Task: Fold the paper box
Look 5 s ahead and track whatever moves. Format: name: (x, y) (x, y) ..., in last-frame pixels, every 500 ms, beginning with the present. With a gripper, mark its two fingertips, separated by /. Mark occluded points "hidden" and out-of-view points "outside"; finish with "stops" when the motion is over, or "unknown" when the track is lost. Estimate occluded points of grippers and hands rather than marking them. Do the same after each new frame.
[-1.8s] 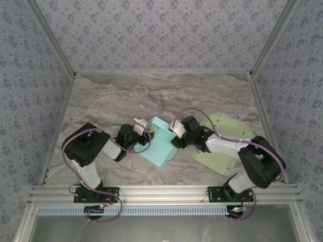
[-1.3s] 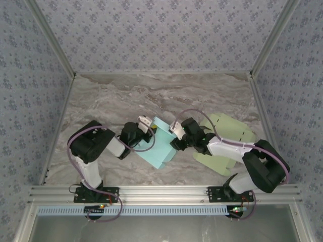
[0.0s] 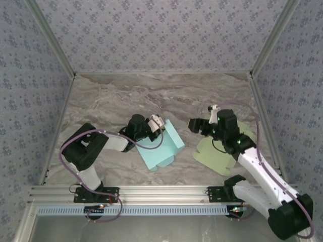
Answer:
teal paper box: (160, 145) (158, 146) (157, 143) (163, 142) (163, 140) (163, 140) (164, 139) (164, 139) (164, 140) (165, 142) (168, 138)
robot's left gripper: (165, 125)/(165, 126) (169, 129)/(169, 130) (161, 134)/(161, 135) (164, 133)/(164, 135) (168, 130)/(167, 134) (173, 130)/(172, 136) (176, 122)/(174, 131) (162, 114)/(168, 125) (131, 129)/(146, 135) (131, 132)/(143, 132) (133, 128)/(143, 128)
robot's right gripper: (189, 122)/(201, 123) (183, 124)/(191, 133) (196, 127)/(202, 137) (199, 130)/(205, 140) (200, 132)/(206, 142) (202, 132)/(209, 141) (201, 131)/(209, 138) (184, 129)/(194, 126) (177, 134)/(181, 126) (173, 132)/(176, 125) (173, 139)/(176, 130)

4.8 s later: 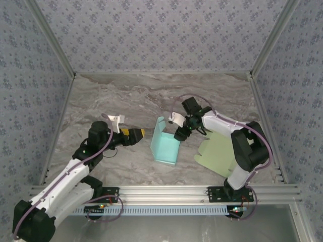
teal paper box: (164, 143) (173, 131) (182, 118) (191, 106) (186, 107) (181, 109) (179, 109) (177, 106) (177, 99) (176, 95) (175, 93)
robot's left gripper: (133, 131)/(144, 131) (131, 127)/(141, 126) (129, 131)/(138, 128) (143, 128)/(152, 128) (159, 118)/(166, 119) (164, 116)/(169, 116) (165, 116)/(168, 116) (160, 111)/(162, 110) (163, 107)/(164, 106) (162, 105)/(162, 102) (162, 104)/(162, 102)
robot's right gripper: (175, 137)/(179, 128) (175, 139)/(176, 133) (183, 127)/(185, 125) (201, 114)/(203, 114) (195, 115)/(197, 115) (189, 118)/(190, 118) (184, 120)/(189, 120) (191, 113)/(198, 114) (189, 106)/(190, 110) (188, 94)/(187, 101) (186, 95)/(185, 99)

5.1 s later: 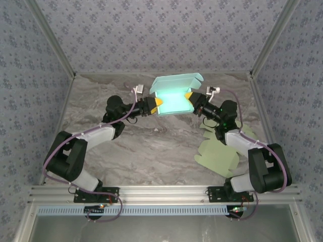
teal paper box: (175, 93) (175, 95) (174, 96) (172, 95) (172, 91) (172, 90) (173, 91) (173, 93) (174, 97) (169, 112) (164, 115)
robot's left gripper: (162, 104)/(162, 102) (162, 107)/(162, 104) (162, 108)/(163, 106) (159, 107)/(160, 104) (160, 105)/(159, 101) (162, 105)/(161, 102) (162, 104)/(162, 101) (162, 106)/(162, 102) (161, 110)/(161, 107) (156, 126)/(159, 123) (144, 125)/(153, 119)
robot's right gripper: (185, 95)/(184, 99) (181, 99)/(183, 102) (179, 103)/(183, 108) (187, 99)/(189, 105) (189, 97)/(191, 104) (187, 93)/(187, 99) (188, 93)/(187, 98) (186, 95)/(187, 99) (187, 100)/(190, 106) (189, 113)/(197, 118) (187, 114)/(197, 113)

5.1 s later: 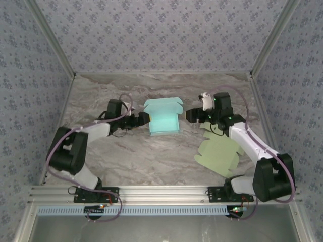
teal paper box: (164, 115) (164, 115) (163, 115) (162, 119) (163, 119) (162, 118) (157, 119) (157, 123) (153, 123) stops
robot's left gripper: (141, 123)/(151, 119) (139, 118)/(150, 119) (141, 112)/(147, 114) (147, 113)/(149, 114) (147, 115)/(148, 115) (146, 115)/(147, 115) (143, 116)/(144, 116) (142, 120)/(143, 120) (140, 119)/(140, 119) (138, 123)/(139, 123) (138, 122)/(139, 122)
robot's right gripper: (185, 114)/(195, 112) (177, 113)/(185, 110) (174, 112)/(180, 110) (170, 113)/(174, 112) (173, 116)/(181, 115) (175, 114)/(178, 114) (172, 119)/(172, 119) (170, 120)/(171, 120) (167, 120)/(167, 120) (165, 126)/(166, 126) (159, 128)/(163, 128)

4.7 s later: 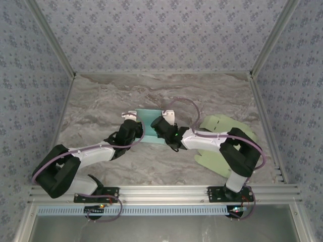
teal paper box: (151, 126) (156, 124) (161, 122) (161, 122) (161, 122) (161, 125) (161, 131) (160, 136) (160, 136) (160, 136) (162, 130)
robot's left gripper: (138, 123)/(139, 123) (140, 121)/(140, 121) (144, 124)/(144, 125) (135, 107)/(148, 111) (115, 113)/(126, 102) (141, 121)/(147, 108) (148, 124)/(153, 111) (146, 127)/(152, 112) (135, 120)/(148, 116) (147, 125)/(155, 130) (154, 121)/(154, 121)
robot's right gripper: (163, 126)/(165, 126) (160, 126)/(163, 127) (165, 134)/(171, 134) (189, 110)/(198, 113) (193, 94)/(198, 105) (172, 97)/(176, 109) (169, 107)/(174, 119) (168, 111)/(173, 122) (177, 104)/(187, 107) (180, 107)/(190, 105) (180, 110)/(190, 108)

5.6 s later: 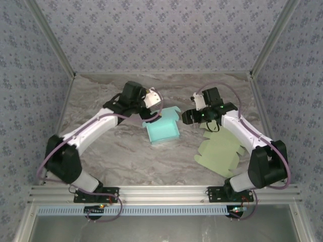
robot's left gripper: (151, 97)/(160, 114) (137, 117)/(149, 120) (141, 118)/(147, 120) (143, 118)/(144, 118) (145, 118)/(145, 118) (147, 124)/(148, 124) (146, 124)/(146, 124) (146, 123)/(146, 124) (141, 129)/(150, 132) (129, 125)/(146, 132) (131, 120)/(147, 122)
robot's right gripper: (183, 119)/(194, 117) (174, 117)/(182, 115) (172, 117)/(177, 115) (171, 118)/(173, 117) (173, 120)/(174, 120) (174, 128)/(177, 127) (174, 136)/(183, 133) (172, 144)/(180, 126) (169, 142)/(171, 122) (172, 122)/(182, 109) (168, 123)/(178, 114)

